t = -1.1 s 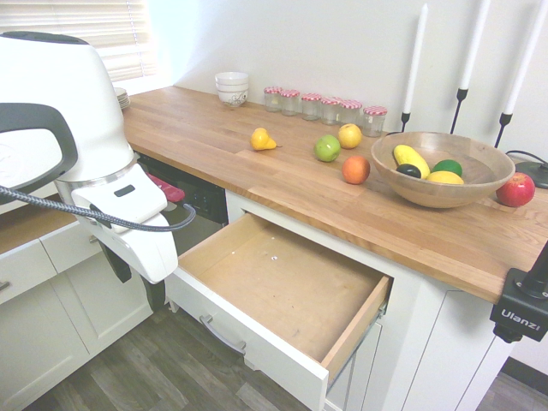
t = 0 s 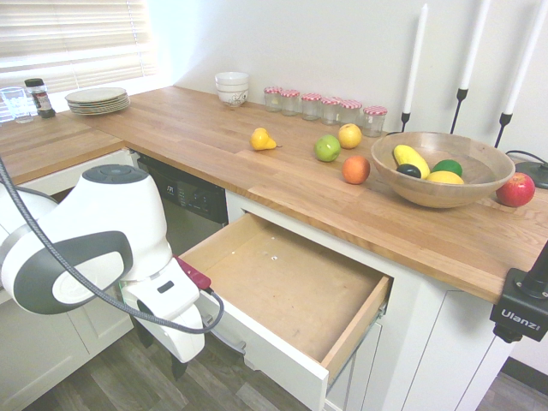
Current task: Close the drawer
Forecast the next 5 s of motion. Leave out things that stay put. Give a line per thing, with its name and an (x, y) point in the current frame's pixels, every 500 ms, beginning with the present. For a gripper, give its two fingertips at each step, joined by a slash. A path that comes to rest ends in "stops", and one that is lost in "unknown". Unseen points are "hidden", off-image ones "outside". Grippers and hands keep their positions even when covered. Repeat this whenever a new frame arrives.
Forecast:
white drawer with wooden interior: (277, 303) (277, 303) (277, 303) (277, 303) (277, 303) (279, 302) (285, 296) (294, 285) (303, 273) (310, 264) (313, 259)
gripper: (180, 371)/(152, 344) outside/(161, 387) (202, 397)/(175, 373) (208, 389)/(185, 369) (204, 382)/(192, 372) (209, 362)/(208, 362) (233, 334)/(233, 334) (258, 309)/(258, 309) (271, 285)/(271, 285) (289, 269)/(289, 269) (289, 262)/(289, 262)

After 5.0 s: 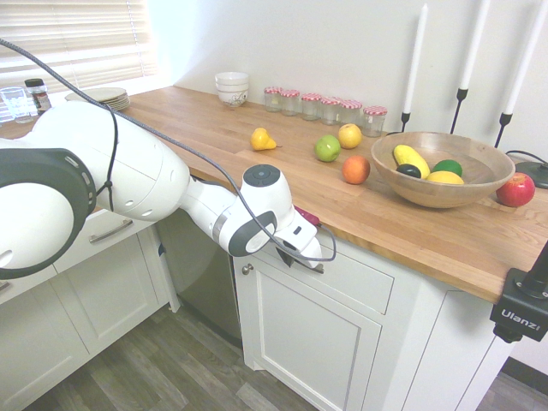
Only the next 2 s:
gripper: (289, 262)/(289, 262) (289, 264)/(289, 264) (266, 290)/(266, 290) (250, 325)/(250, 325) (181, 371)/(181, 371)

